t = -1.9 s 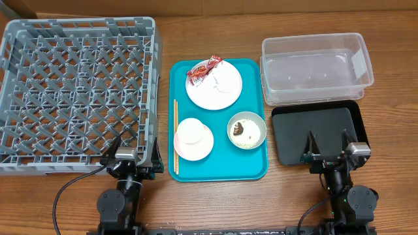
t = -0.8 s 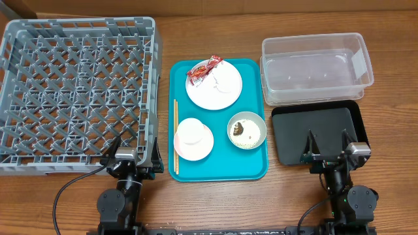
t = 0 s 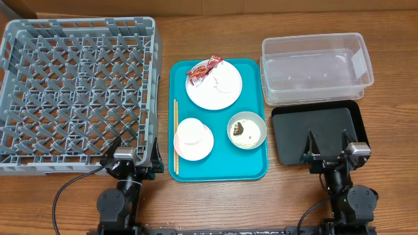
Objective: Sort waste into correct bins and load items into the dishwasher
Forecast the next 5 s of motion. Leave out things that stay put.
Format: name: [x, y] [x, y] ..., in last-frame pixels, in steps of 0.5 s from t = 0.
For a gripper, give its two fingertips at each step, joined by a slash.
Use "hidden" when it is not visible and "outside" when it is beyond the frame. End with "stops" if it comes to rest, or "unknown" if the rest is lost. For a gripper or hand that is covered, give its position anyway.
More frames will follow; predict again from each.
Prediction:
crumpled white napkin: [223, 80] [223, 80] [223, 80] hidden hidden hidden hidden hidden hidden [308, 61] [308, 61]
robot's left gripper: [121, 138]/[155, 139] [108, 146]/[146, 144] [101, 153]/[140, 146] [85, 154]/[123, 139] stops
robot's right gripper: [309, 131]/[343, 132] [316, 124]/[350, 128] [304, 95]/[339, 100] [262, 61]/[293, 59] [211, 83]/[239, 71] [209, 88]/[233, 80] [221, 91]/[225, 90] [264, 45]/[266, 45] [259, 39]/[279, 42] [197, 47]/[222, 44] [191, 59]/[216, 60]

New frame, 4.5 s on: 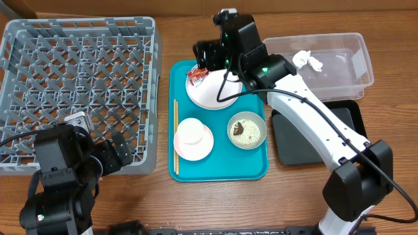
red wrapper: [204, 70] [204, 70] [204, 70] [203, 70] [203, 70] [202, 70] [202, 72] [204, 78] [226, 83] [285, 67] [291, 80]
robot's right gripper: [197, 47]/[222, 44] [191, 59]/[216, 60] [198, 70]/[213, 72] [196, 68]/[215, 72] [196, 58]/[215, 68] [201, 67]/[217, 78] [200, 61]/[217, 72] [205, 66]/[215, 73] [222, 73]/[223, 73] [296, 52]/[304, 55] [306, 67]/[338, 76]

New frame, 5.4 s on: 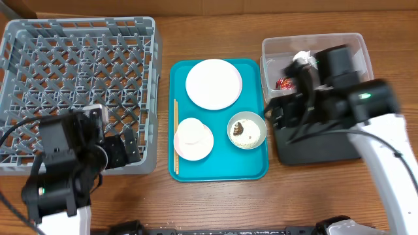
grey bowl: [247, 131] [247, 131] [247, 131] [248, 132] [261, 126] [283, 121] [301, 126] [309, 120] [310, 116] stops
white rice: [246, 133] [246, 133] [246, 133] [248, 134] [261, 129] [287, 126] [307, 136] [316, 143] stops
brown food scrap: [238, 129] hidden hidden hidden hidden [293, 123] hidden [328, 138] stops
robot's right gripper: [266, 114]/[290, 109] [221, 138]/[239, 130] [225, 138]/[234, 136] [230, 142]/[232, 142] [232, 129]/[233, 129] [274, 110]/[274, 110] [298, 117]/[298, 117] [317, 111]/[317, 111] [319, 107]/[319, 107] stops

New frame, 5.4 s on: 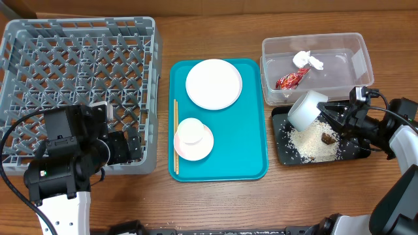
grey bowl: [307, 110] [281, 113] [254, 116] [242, 120] [238, 124] stops
white cup: [191, 131] [191, 131] [191, 131] [191, 131] [191, 131] [192, 132] [204, 125] [225, 84] [206, 92] stops
robot's left gripper: [106, 145]/[141, 138] [106, 145]/[141, 138] [106, 145]/[141, 138] [106, 145]/[141, 138] [106, 145]/[141, 138] [106, 145]/[141, 138] [108, 145]/[142, 137] [140, 113]/[167, 114] [189, 89]/[208, 105] [204, 95]/[214, 111] [204, 92]/[214, 108]
robot's right gripper: [316, 107]/[316, 107] [284, 115]/[284, 115] [237, 115]/[237, 115] [228, 133]/[233, 131] [212, 120]/[227, 113] [200, 135]/[208, 131] [213, 126]/[214, 126] [238, 87]/[239, 87] [217, 97]/[217, 97] stops

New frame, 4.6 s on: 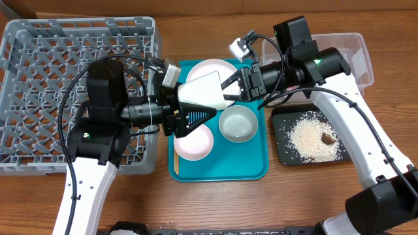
white cup: [202, 92] [204, 92] [204, 92] [204, 92] [196, 91] [183, 95] [95, 127] [86, 124] [89, 125] [91, 126] [93, 127]
robot's left gripper: [204, 94]/[214, 110] [204, 93]/[213, 108] [205, 91]/[213, 107] [198, 87]/[207, 102] [196, 87]/[204, 98] [168, 102]/[183, 104] [82, 140]/[102, 131] [76, 132]/[94, 122] [79, 140]/[108, 122] [111, 103]/[144, 94] [200, 126]/[224, 134]
robot's right gripper: [214, 96]/[214, 96] [215, 98]/[215, 98] [215, 98]/[215, 98] [216, 98]/[216, 98] [215, 99]/[216, 99] [242, 104]/[252, 106] [314, 100]/[328, 104] [316, 101]/[331, 106] [316, 102]/[331, 106] [306, 101]/[339, 112] [306, 101]/[339, 112]

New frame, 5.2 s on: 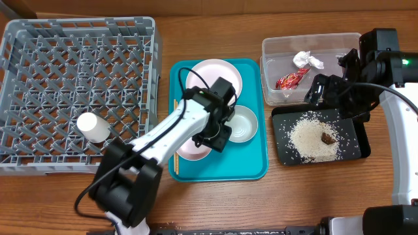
grey bowl: [238, 124] [238, 124] [238, 124] [238, 124] [238, 124] [238, 124] [238, 124] [238, 124] [227, 110] [212, 93] [149, 65]
pink bowl: [193, 141] [192, 134] [131, 69] [112, 69] [101, 67] [91, 81] [92, 89] stops
robot's left gripper: [208, 141]/[222, 147] [209, 143]/[209, 143] [146, 70]/[146, 70] [120, 69]/[120, 69] [105, 70]/[105, 70] [92, 92]/[94, 81] [121, 73]/[143, 73] [215, 101]/[239, 120] [239, 137]/[244, 144] [230, 112]/[230, 112] [150, 62]/[150, 62]
robot's right gripper: [306, 101]/[339, 112] [306, 101]/[339, 112] [306, 101]/[339, 112] [306, 102]/[339, 113] [306, 102]/[340, 114] [306, 103]/[340, 114] [306, 105]/[340, 116] [327, 112]/[364, 127] [332, 112]/[369, 129] stops

